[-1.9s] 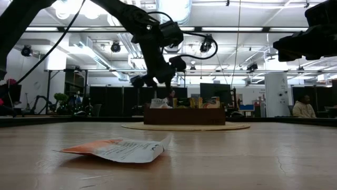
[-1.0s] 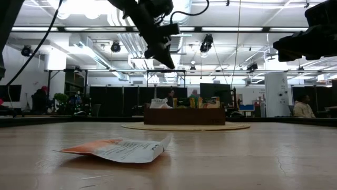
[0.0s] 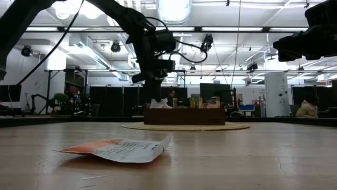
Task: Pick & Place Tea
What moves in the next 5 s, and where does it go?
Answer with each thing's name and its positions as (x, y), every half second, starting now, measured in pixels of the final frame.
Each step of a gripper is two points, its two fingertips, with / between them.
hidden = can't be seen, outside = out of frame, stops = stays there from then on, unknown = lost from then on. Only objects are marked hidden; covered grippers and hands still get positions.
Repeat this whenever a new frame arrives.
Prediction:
robot's left gripper: (159, 101)/(159, 101) (159, 109)/(159, 109) (162, 110)/(162, 110) (166, 107)/(166, 107) (163, 105)/(163, 105) (163, 103)/(163, 103) (163, 98)/(163, 98) (163, 86)/(163, 86) (154, 62)/(154, 62) (150, 46)/(141, 38) (145, 19)/(114, 25)

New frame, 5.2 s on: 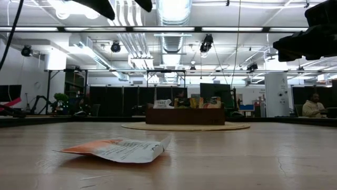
orange and white tea packet: (118, 150) (118, 150) (118, 150) (119, 150) (124, 151) (135, 151) (142, 148) (144, 148) (144, 149) (144, 149) (140, 149)
robot's left gripper: (150, 4)/(118, 12) outside/(128, 1) (174, 53)/(125, 66) (175, 109)/(126, 121) (183, 135)/(137, 147) (161, 141)/(147, 145) (156, 143)/(155, 143) (182, 87)/(163, 92) (209, 57)/(169, 75) (188, 109)/(153, 122) (184, 138)/(151, 149)

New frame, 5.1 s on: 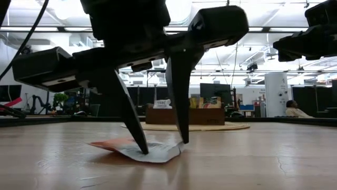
orange and white tea packet: (140, 149) (110, 145) (71, 140) (74, 138) (74, 138) (62, 136) (103, 108) (138, 59) (160, 42) (160, 63) (166, 80)
robot's left gripper: (181, 141)/(148, 151) (144, 150)/(113, 157) (101, 142)/(73, 148) (99, 139)/(77, 144) (93, 150)/(71, 153) (73, 151)/(66, 151) (105, 125)/(105, 125) (155, 48)/(155, 48) (170, 37)/(170, 37) (163, 65)/(163, 65) (171, 76)/(171, 76)

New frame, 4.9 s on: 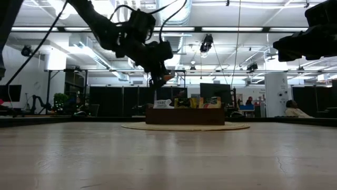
orange and white tea packet: (165, 77) (168, 91) (165, 97) (164, 98) (164, 100) (163, 101) (162, 103) stops
robot's left gripper: (169, 74)/(169, 74) (171, 88)/(171, 88) (167, 94)/(167, 94) (167, 95)/(167, 95) (164, 91)/(166, 96) (164, 87)/(166, 93) (164, 89)/(166, 94) (161, 87)/(163, 92) (164, 89)/(165, 92) (165, 91)/(165, 91) (165, 92)/(165, 92)

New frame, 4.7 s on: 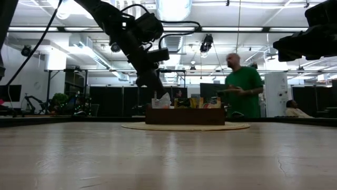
robot's left gripper: (164, 91)/(164, 91) (163, 97)/(163, 97) (166, 108)/(166, 108) (166, 110)/(166, 110) (164, 99)/(164, 99) (156, 71)/(156, 71) (109, 56)/(103, 52) (50, 46)/(3, 20) outside outside outside

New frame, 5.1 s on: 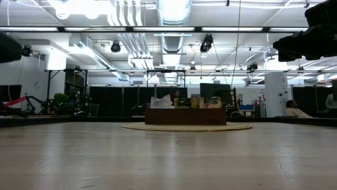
robot's left gripper: outside outside outside outside outside outside outside outside outside outside (44, 61)/(44, 61)

